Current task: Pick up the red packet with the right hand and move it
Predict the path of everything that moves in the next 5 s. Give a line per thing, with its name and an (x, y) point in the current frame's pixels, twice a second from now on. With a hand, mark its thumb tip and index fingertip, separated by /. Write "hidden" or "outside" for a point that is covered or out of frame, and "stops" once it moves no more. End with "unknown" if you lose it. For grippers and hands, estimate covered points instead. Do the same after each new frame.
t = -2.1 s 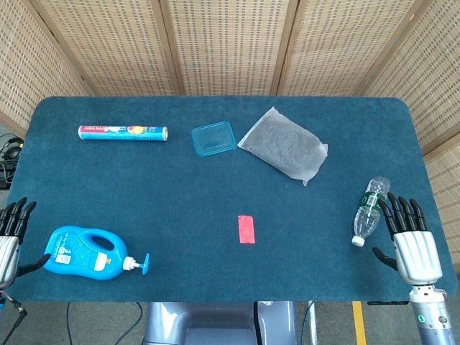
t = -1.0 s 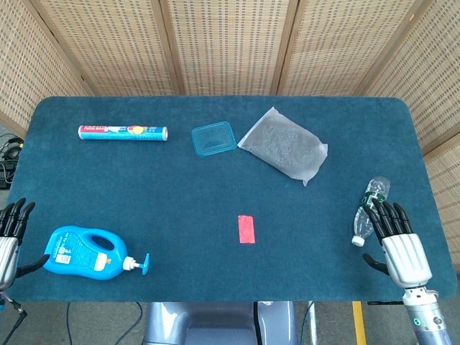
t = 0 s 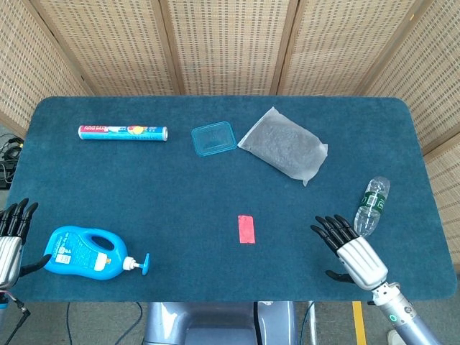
right robot hand: (326, 272)/(311, 226) (304, 268)/(287, 224) (284, 264)/(269, 219) (270, 259)/(255, 215) (258, 255)/(244, 211) (250, 251)/(238, 207) (248, 247)/(238, 204) (247, 244)/(237, 202) (245, 239)/(237, 198) (247, 229)/(239, 195) (249, 231)/(240, 195)

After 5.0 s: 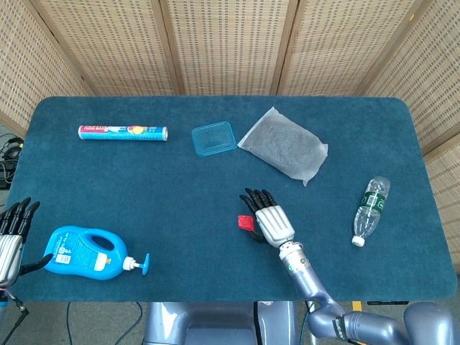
right robot hand: (249, 231)/(240, 196) (250, 240)/(240, 196) (247, 245)/(237, 202) (249, 246)/(239, 203) (246, 243)/(238, 202) (245, 240)/(240, 209) (246, 239)/(245, 224) (246, 236)/(246, 228) stops

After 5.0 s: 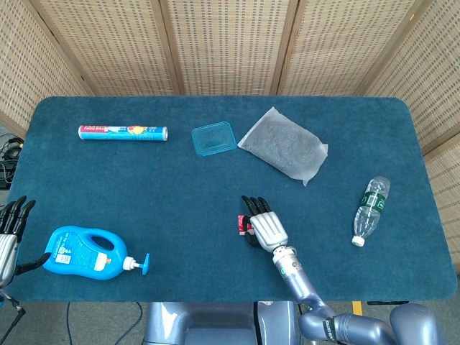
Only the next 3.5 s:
red packet: (247, 225) (247, 225) (246, 224) (244, 218) (243, 214) (247, 199) (256, 205) (259, 226)
right robot hand: (246, 233)/(245, 230) (246, 233)/(245, 230) (246, 231)/(245, 229) (241, 219)/(240, 217) (241, 210)/(240, 207) (247, 199)/(246, 197) (261, 203)/(261, 200) (268, 221)/(267, 218)

